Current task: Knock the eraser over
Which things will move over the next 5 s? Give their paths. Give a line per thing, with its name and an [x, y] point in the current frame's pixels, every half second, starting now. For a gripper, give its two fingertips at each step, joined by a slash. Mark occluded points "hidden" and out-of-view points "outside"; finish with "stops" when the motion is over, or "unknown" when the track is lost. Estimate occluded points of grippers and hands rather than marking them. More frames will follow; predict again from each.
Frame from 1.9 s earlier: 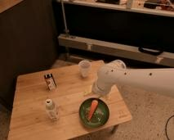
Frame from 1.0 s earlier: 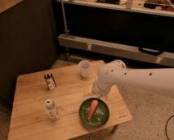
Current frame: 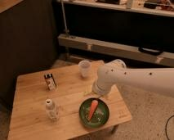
robot's right gripper: [85, 94]/[105, 96] [82, 86]/[101, 87] [82, 82]/[101, 83] [80, 78]/[99, 79] [77, 78]/[85, 78] [77, 78]/[78, 78] [76, 78]/[78, 78] [76, 79]/[77, 78] [73, 77]/[74, 77] [68, 76]/[69, 75] [64, 76]/[65, 76]

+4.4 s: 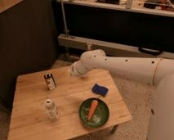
robot's right gripper: [68, 76]/[69, 75] [65, 76]/[66, 76] [62, 76]/[63, 76] [60, 76]/[61, 76] [58, 75]/[59, 75] [55, 75]/[56, 75] [50, 75]/[51, 75] [43, 76]/[44, 76] [45, 78]/[46, 78] [46, 79]/[47, 79] [47, 80]/[48, 80]

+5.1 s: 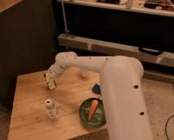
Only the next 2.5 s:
robot's right gripper: [47, 80]/[48, 79] [48, 78]/[49, 78] [51, 76]/[52, 76] [53, 75]/[54, 74] [51, 74]/[52, 74] [48, 74]/[49, 74]

